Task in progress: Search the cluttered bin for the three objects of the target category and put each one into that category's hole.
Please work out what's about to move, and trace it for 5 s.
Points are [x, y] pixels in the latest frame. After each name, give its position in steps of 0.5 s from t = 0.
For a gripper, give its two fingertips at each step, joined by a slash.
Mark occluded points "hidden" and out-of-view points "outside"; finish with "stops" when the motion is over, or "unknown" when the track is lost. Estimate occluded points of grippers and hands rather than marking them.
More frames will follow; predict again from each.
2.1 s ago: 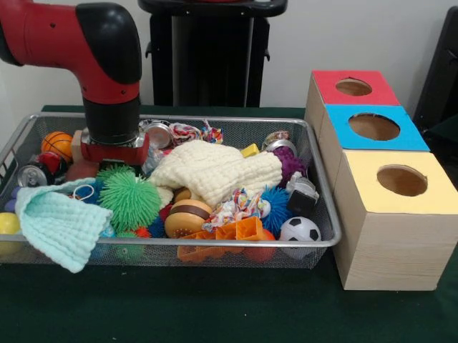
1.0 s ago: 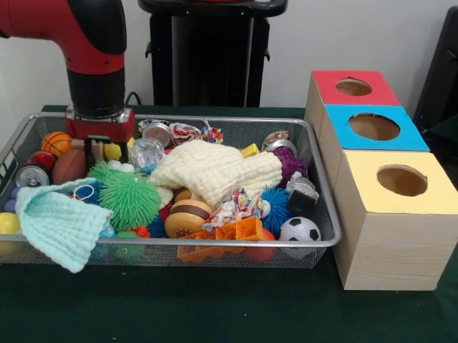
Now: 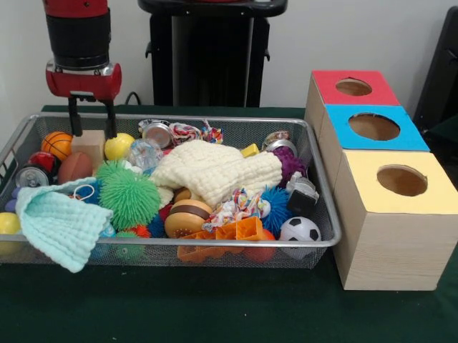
gripper: [105, 137]/[79, 135] [111, 138]/[86, 137] [129, 134]/[105, 134] [162, 124]/[138, 126] [180, 125]/[156, 126] [181, 126]/[158, 127] [180, 128]/[157, 130] [168, 127]/[145, 128] [151, 125]/[128, 126] [145, 129]/[122, 130] [144, 147]/[121, 147]

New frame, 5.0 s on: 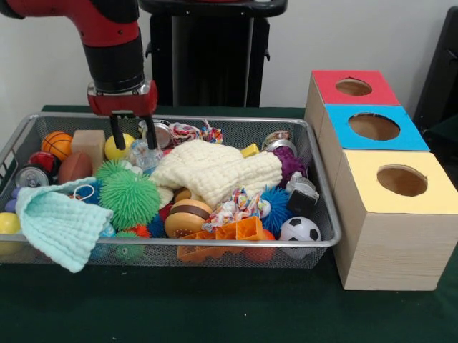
gripper: [144, 147]/[121, 147] [143, 162]/[119, 163] [139, 169]/[115, 170] [140, 170]/[116, 170] [141, 169]/[117, 170] [153, 166]/[129, 167] [162, 167]/[138, 168] [159, 173]/[135, 174] [150, 177]/[145, 177] [148, 177]/[148, 177] [163, 177]/[139, 178]

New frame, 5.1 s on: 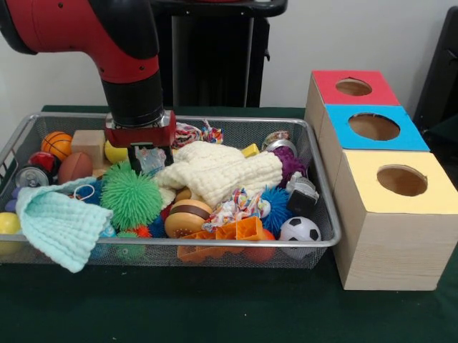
gripper: [163, 177]/[139, 178] [166, 177]/[141, 178] [157, 168]/[132, 169] [135, 162]/[109, 162] [124, 159]/[98, 158] [126, 158]/[100, 157] [144, 146]/[119, 147] [161, 136]/[137, 137] [166, 134]/[142, 136] [168, 141]/[145, 143] [170, 151]/[148, 153]

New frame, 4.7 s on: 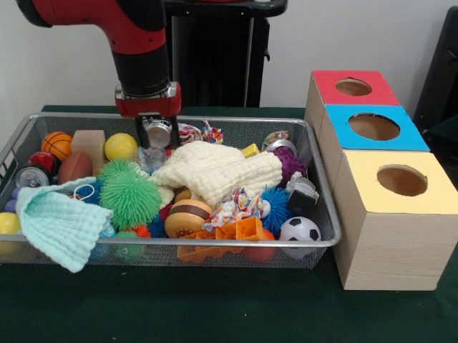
gripper: [169, 146]/[146, 147] [169, 152]/[147, 153] [169, 153]/[146, 154] [167, 152]/[145, 153] [155, 145]/[132, 145] [136, 138]/[113, 138] [130, 138]/[108, 137] [131, 143]/[108, 142] [131, 147]/[108, 145] [127, 152]/[104, 150] [128, 154]/[105, 152]

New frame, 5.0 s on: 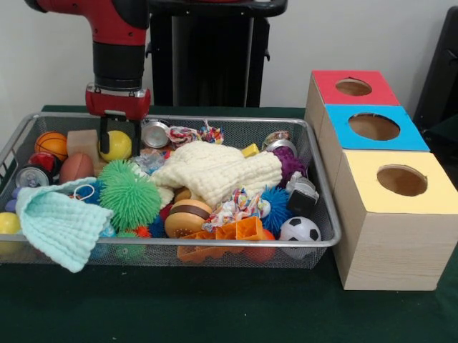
yellow ball: [115, 146] [116, 146] [125, 146] [127, 148] [127, 149] [130, 145] [125, 151] stops
crushed silver can: [155, 133] [155, 133] [158, 134] [162, 135] [163, 134] [163, 134] [169, 133] [173, 133] [173, 134] [170, 134] [166, 134]
clear plastic bottle: [149, 161] [149, 161] [155, 162] [158, 163] [158, 163] [158, 161] stops
multicolored rope toy: [195, 135] [195, 135] [198, 134] [202, 134] [203, 134] [203, 134] [208, 133] stops
gripper: [128, 154]/[105, 152] [128, 154]/[105, 152] [142, 153]/[120, 151] [157, 154]/[135, 152] [155, 154]/[133, 151] [156, 145]/[133, 142] [175, 131]/[153, 129] [180, 131]/[158, 129] [180, 131]/[158, 129] [174, 136]/[152, 134] [170, 147]/[148, 145]

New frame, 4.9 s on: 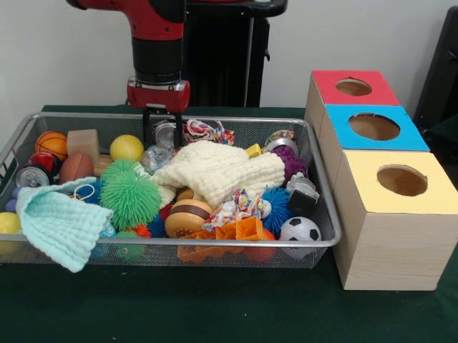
yellow ball: [127, 150] [127, 150] [127, 150] [127, 150] [127, 150] [127, 150] [127, 150] [127, 150] [124, 151] [120, 152] [115, 153]
crushed silver can: [166, 134] [166, 134] [168, 134] [173, 134] [176, 135] [170, 135] [166, 134] [166, 134] [163, 135] [157, 136] [151, 137]
clear plastic bottle: [158, 159] [158, 158] [158, 158] [160, 159] [160, 159] [159, 158] [158, 158] [158, 158] [156, 157] [152, 156] [148, 157]
gripper: [170, 146]/[148, 144] [171, 151]/[150, 149] [171, 151]/[150, 149] [163, 151]/[155, 150] [159, 151]/[159, 151] [160, 151]/[158, 151] [171, 152]/[150, 150] [171, 152]/[150, 150] [170, 153]/[148, 151] [161, 156]/[140, 154] [157, 158]/[135, 156]

